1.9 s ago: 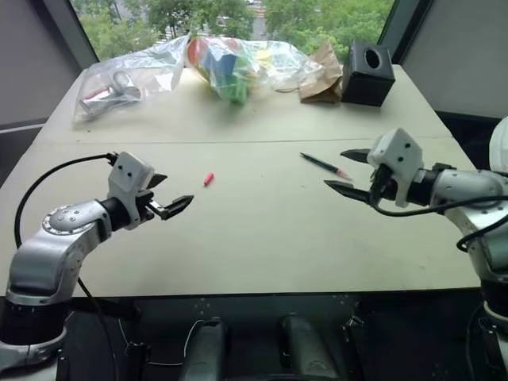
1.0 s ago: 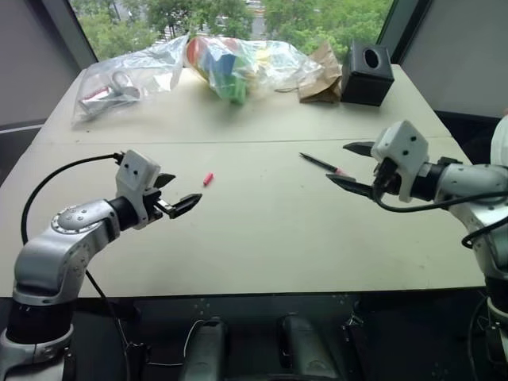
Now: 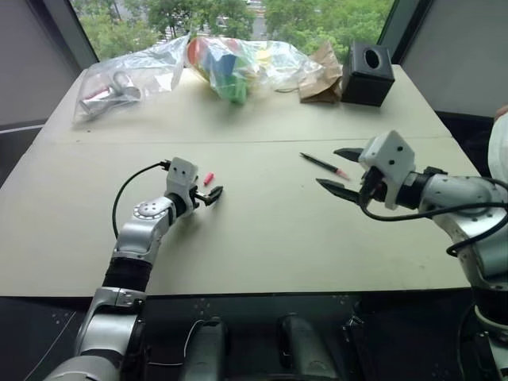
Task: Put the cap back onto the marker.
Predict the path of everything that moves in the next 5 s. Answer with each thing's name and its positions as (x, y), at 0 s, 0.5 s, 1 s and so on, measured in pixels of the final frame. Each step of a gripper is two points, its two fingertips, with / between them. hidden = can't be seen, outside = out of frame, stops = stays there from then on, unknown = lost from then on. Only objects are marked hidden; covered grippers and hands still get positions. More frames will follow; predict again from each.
pink marker cap: (208, 179) (207, 178) (212, 180) (217, 178) (214, 175) (213, 177) (211, 176) (209, 173) (210, 172) (225, 185) (233, 183)
black marker with pink end: (325, 166) (325, 166) (325, 166) (325, 166) (325, 166) (322, 165) (320, 165) (314, 167) (310, 167) (297, 168) (287, 174)
left gripper: (198, 177)/(223, 187) (202, 175)/(214, 181) (210, 177)/(216, 182) (216, 175)/(221, 180) (213, 171)/(218, 178) (212, 173)/(217, 180) (210, 172)/(216, 179) (208, 170)/(214, 177) (210, 168)/(215, 176) (226, 181)/(229, 189) (234, 178)/(237, 186)
right gripper: (333, 152)/(315, 179) (333, 152)/(316, 179) (334, 147)/(315, 172) (335, 142)/(315, 159) (330, 151)/(313, 164) (326, 159)/(310, 172) (324, 161)/(308, 174) (315, 164)/(308, 171) (310, 165)/(307, 170) (297, 165)/(296, 171) (287, 171)/(287, 178)

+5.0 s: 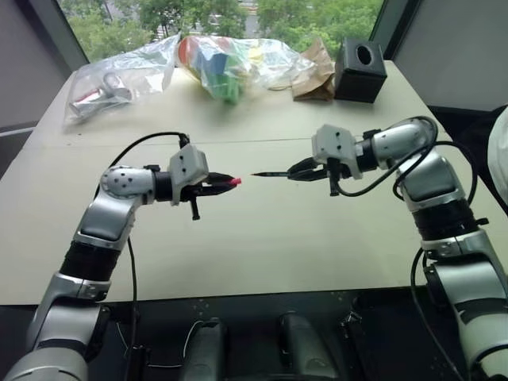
pink marker cap: (233, 183) (239, 181) (240, 182) (240, 181) (242, 184) (244, 188) (246, 191) (239, 199) (236, 199) (236, 195) (236, 194)
black marker with pink end: (287, 174) (284, 176) (285, 177) (285, 178) (283, 183) (281, 188) (279, 193) (272, 200) (269, 201) (268, 196) (267, 195)
left gripper: (234, 178)/(237, 186) (240, 177)/(243, 186) (242, 178)/(244, 186) (242, 177)/(244, 186) (244, 180)/(245, 189) (247, 184)/(247, 192) (248, 187)/(248, 195) (242, 195)/(241, 203) (239, 195)/(238, 203) (239, 192)/(239, 199) (239, 191)/(239, 198)
right gripper: (287, 171)/(287, 178) (284, 172)/(284, 179) (285, 173)/(285, 180) (284, 175)/(284, 181) (283, 180)/(283, 186) (282, 185)/(282, 192) (282, 190)/(282, 197) (274, 197)/(273, 204) (270, 198)/(269, 204) (269, 194)/(268, 200) (267, 192)/(267, 199)

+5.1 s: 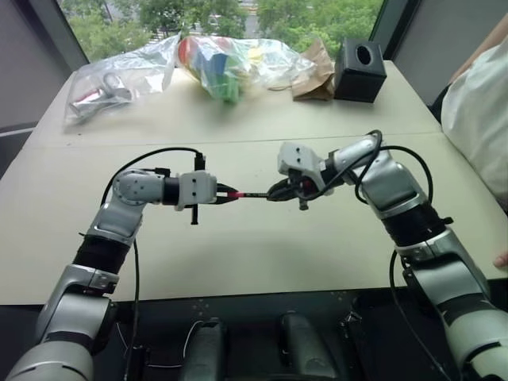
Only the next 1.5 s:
pink marker cap: (236, 194) (236, 195) (256, 189) (341, 133)
black marker with pink end: (267, 195) (267, 195) (287, 191) (359, 152)
left gripper: (239, 191)/(239, 198) (239, 191)/(239, 199) (221, 175)/(228, 214) (230, 167)/(242, 203)
right gripper: (267, 192)/(267, 199) (267, 192)/(267, 198) (287, 189)/(286, 195) (362, 153)/(358, 157)

